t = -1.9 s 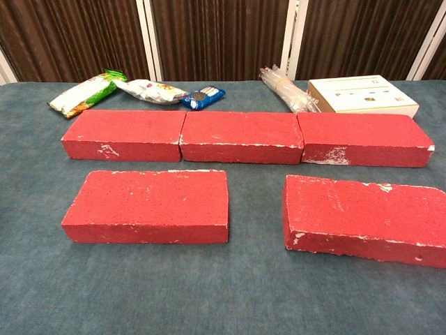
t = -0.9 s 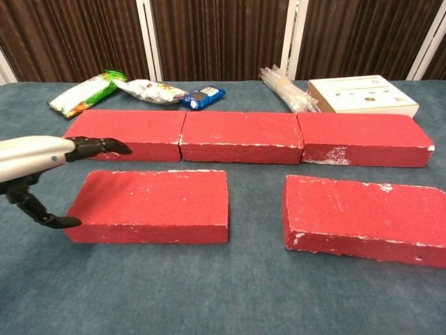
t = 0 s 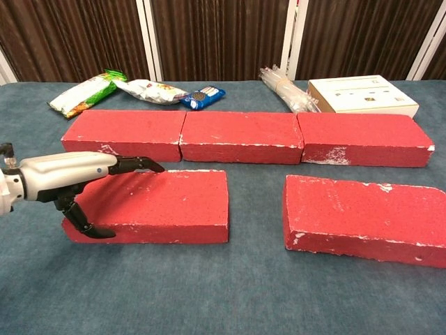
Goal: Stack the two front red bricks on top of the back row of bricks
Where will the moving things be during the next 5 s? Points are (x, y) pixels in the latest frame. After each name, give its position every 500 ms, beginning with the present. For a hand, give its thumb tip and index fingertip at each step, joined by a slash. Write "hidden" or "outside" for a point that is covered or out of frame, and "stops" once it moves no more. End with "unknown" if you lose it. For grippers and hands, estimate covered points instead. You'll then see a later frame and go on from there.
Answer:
red brick: (150, 207) (150, 206) (149, 200) (146, 143) (172, 84) (187, 94) (191, 116) (186, 115) (185, 119) stops
left robot hand: (115, 234)/(164, 171) (121, 234)/(167, 173) (123, 229)/(167, 166) (120, 173)/(161, 105) (149, 110)/(183, 48) (167, 114)/(196, 63) (171, 134)/(203, 87) (167, 133)/(198, 87) (167, 136)/(199, 92) stops

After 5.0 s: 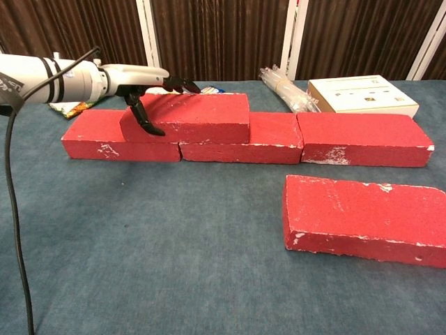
red brick: (373, 220) (373, 220) (373, 220) (373, 220) (355, 155) (344, 112) (334, 102) (325, 112) (322, 115) (320, 116) (318, 117)
left robot hand: (164, 134)/(201, 92) (110, 143)/(154, 87) (0, 185)/(38, 118) (0, 188)/(23, 115) (0, 193)/(24, 121) (0, 195)/(24, 122) stops
right robot hand: outside (435, 225)/(405, 142) (359, 260)/(330, 176) (341, 257)/(318, 177) (325, 185)/(304, 113) (317, 136)/(296, 80) (310, 121)/(289, 77) (303, 130)/(282, 87) (300, 133)/(279, 90) (298, 135)/(276, 89) (296, 136)/(274, 88)

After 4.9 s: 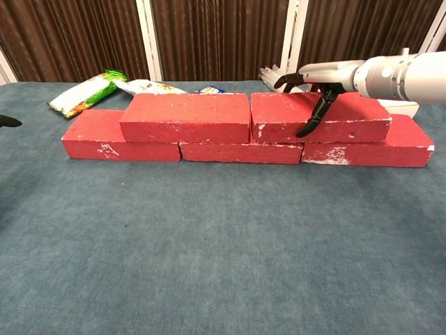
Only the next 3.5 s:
red brick: (318, 117) (318, 118) (317, 118) (317, 118) (317, 118) (317, 118) (312, 118) (309, 119)
right robot hand: (296, 136)/(274, 87) (296, 137)/(274, 89) (300, 139)/(277, 92) (365, 127)/(346, 75) (413, 123)/(398, 67) (391, 147)/(376, 94) (383, 148)/(368, 97) (410, 140)/(396, 77)

